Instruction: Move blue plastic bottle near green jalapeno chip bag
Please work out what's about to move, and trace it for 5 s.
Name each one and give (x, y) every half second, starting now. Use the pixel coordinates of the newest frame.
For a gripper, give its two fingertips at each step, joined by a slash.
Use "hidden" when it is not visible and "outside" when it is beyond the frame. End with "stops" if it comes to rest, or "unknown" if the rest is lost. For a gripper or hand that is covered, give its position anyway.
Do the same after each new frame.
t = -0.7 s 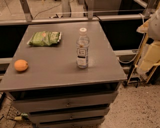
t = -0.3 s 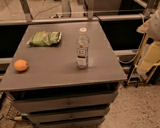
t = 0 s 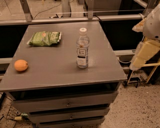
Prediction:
clear plastic tea bottle: (83, 49) (83, 49) (83, 49) (83, 49) (83, 49) (83, 49) (83, 48) (84, 45) (84, 41) (78, 34) (72, 26)
robot gripper with yellow fingers: (132, 69)/(133, 29) (111, 59)/(116, 26) (96, 53)/(105, 24) (90, 52)/(98, 25) (85, 53)/(92, 28) (81, 52)/(88, 31) (80, 49)/(86, 33) (81, 45)/(85, 33) (80, 41)/(85, 29) (75, 34)/(79, 22) (68, 25)/(72, 15)

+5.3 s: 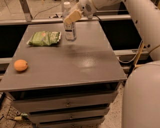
clear plastic tea bottle: (69, 23) (66, 28) (65, 30) (64, 31) (66, 30) (66, 28) (63, 29) (63, 30) stops
robot gripper with yellow fingers: (65, 22)/(70, 11) (61, 26)/(66, 17) (60, 28)/(64, 19) (59, 29)/(63, 20) (60, 28)/(64, 19) (60, 26)/(64, 17) (57, 27)/(62, 19) (57, 28)/(62, 20) (57, 30)/(61, 21) (56, 32)/(61, 19) (54, 35)/(62, 17)

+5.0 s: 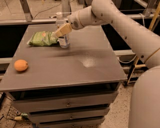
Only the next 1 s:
robot gripper with yellow fingers: (54, 35)/(62, 17) (58, 36)/(66, 18) (68, 37)/(77, 19)

